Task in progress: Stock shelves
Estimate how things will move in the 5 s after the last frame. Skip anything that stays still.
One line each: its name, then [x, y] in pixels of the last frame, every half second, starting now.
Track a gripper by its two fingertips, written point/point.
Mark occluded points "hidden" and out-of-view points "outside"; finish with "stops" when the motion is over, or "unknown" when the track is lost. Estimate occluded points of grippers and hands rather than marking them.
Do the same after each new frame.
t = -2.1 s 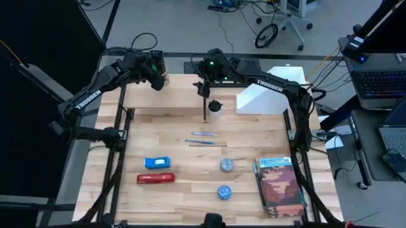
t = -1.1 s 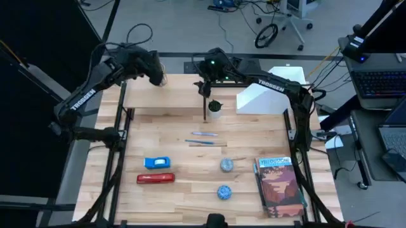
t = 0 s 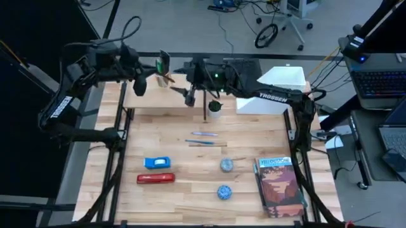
brown pen: [166, 77] [172, 88] [174, 94] [182, 104] [199, 124] [203, 134] [204, 141] stops
left gripper: [157, 72]/[157, 69] [162, 82]/[162, 79] [164, 87]/[164, 85] [163, 90]/[163, 85] [160, 92]/[158, 83] [159, 92]/[157, 82] [158, 87]/[155, 77] [154, 73]/[152, 66] [156, 66]/[157, 57] [156, 67]/[159, 56] [155, 67]/[157, 61]
right gripper: [170, 87]/[173, 71] [167, 99]/[170, 86] [168, 99]/[170, 92] [178, 106]/[179, 103] [195, 124]/[196, 121] [201, 135]/[202, 132] [203, 140]/[204, 133] [205, 124]/[206, 113] [208, 117]/[209, 106] stops

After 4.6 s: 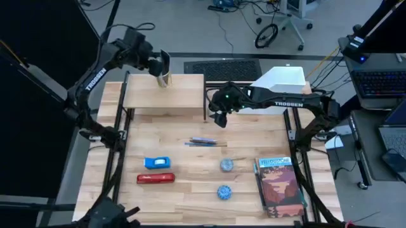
purple pen: [159, 75] [159, 75] [158, 73] [157, 71] [155, 69] [163, 86] [172, 102] [177, 108] [184, 114] [201, 134] [204, 138]
left gripper: [155, 67]/[159, 56] [154, 67]/[157, 63] [153, 66]/[154, 63] [150, 65]/[152, 62] [147, 64]/[148, 61] [155, 81]/[155, 78] [169, 97]/[169, 94] [174, 103]/[174, 100] [172, 102]/[172, 97] [166, 99]/[164, 88] [166, 98]/[163, 87]
right gripper: [209, 117]/[210, 106] [209, 117]/[210, 106] [208, 117]/[210, 106] [208, 117]/[209, 106] [202, 110]/[203, 96] [183, 106]/[185, 90] [172, 111]/[175, 98] [174, 112]/[178, 106] [183, 119]/[185, 115] [202, 136]/[203, 133] [206, 140]/[207, 137]

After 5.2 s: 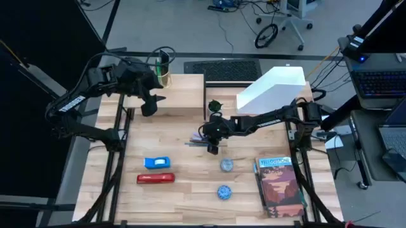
left gripper: [166, 98]/[163, 87] [166, 98]/[163, 87] [166, 98]/[163, 87] [160, 81]/[160, 72] [156, 68]/[158, 59] [160, 66]/[162, 57] [159, 67]/[163, 59] [160, 66]/[162, 62] [159, 65]/[161, 63] [157, 64]/[158, 61] [155, 62]/[155, 60]
right gripper: [207, 141]/[207, 137] [206, 142]/[206, 137] [203, 144]/[204, 134] [205, 125]/[206, 115] [207, 110]/[209, 100] [209, 112]/[211, 101] [210, 112]/[212, 102] [210, 112]/[212, 102] [210, 112]/[212, 102] [209, 111]/[211, 101] [205, 106]/[207, 96]

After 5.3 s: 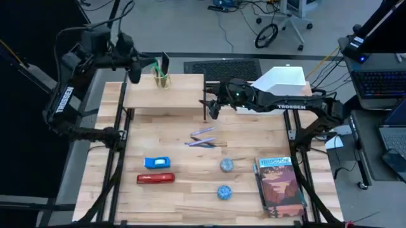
green pen: [159, 71] [171, 89] [175, 101] [180, 107] [195, 123] [202, 131] [204, 135] stops
left gripper: [156, 62]/[156, 60] [167, 80]/[167, 77] [174, 94]/[174, 91] [174, 96]/[174, 91] [171, 93]/[170, 85] [171, 94]/[169, 85] [170, 94]/[169, 86] [169, 89]/[167, 81] [166, 75]/[163, 67] [159, 66]/[160, 57] [158, 66]/[160, 58]
right gripper: [199, 101]/[202, 90] [178, 102]/[180, 90] [171, 106]/[175, 98] [178, 110]/[180, 106] [196, 126]/[197, 122] [203, 133]/[204, 130] [206, 137]/[207, 133] [203, 133]/[204, 126] [199, 117]/[200, 107] [200, 111]/[201, 98] [204, 111]/[204, 98]

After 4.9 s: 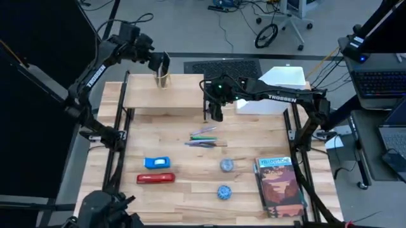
dark gray pen: [159, 72] [159, 72] [159, 72] [159, 72] [158, 72] [156, 72] [154, 70] [151, 64] [154, 74] [163, 85] [173, 94]
left gripper: [158, 67]/[160, 57] [158, 66]/[160, 60] [157, 65]/[159, 62] [157, 65]/[159, 62] [157, 65]/[158, 63] [156, 65]/[157, 63] [152, 62]/[153, 59] [147, 53]/[148, 51] [149, 63]/[149, 60] [158, 74]/[158, 71] [169, 84]/[169, 81]
right gripper: [204, 111]/[204, 98] [203, 111]/[204, 98] [203, 110]/[204, 97] [202, 110]/[203, 97] [201, 110]/[203, 97] [201, 110]/[202, 97] [200, 110]/[202, 97] [195, 106]/[197, 93] [183, 103]/[185, 89] [180, 104]/[182, 93] [180, 106]/[182, 99]

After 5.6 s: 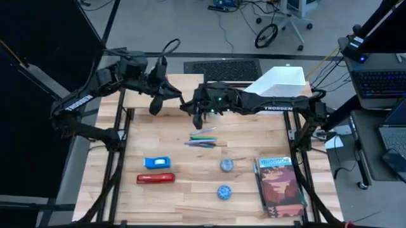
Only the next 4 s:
dark gray pen: [185, 106] [197, 123] [204, 133] [203, 133] stops
left gripper: [181, 96]/[181, 92] [178, 98]/[177, 91] [176, 99]/[175, 91] [176, 99]/[175, 91] [175, 97]/[173, 88] [168, 84]/[165, 73] [163, 73]/[159, 61] [164, 72]/[163, 61] [166, 71]/[167, 61]
right gripper: [180, 108]/[181, 106] [194, 124]/[195, 121] [202, 134]/[203, 131] [203, 135]/[204, 131] [203, 133]/[204, 128] [199, 121]/[201, 111] [197, 110]/[199, 96] [201, 106]/[203, 92] [205, 102]/[207, 89]

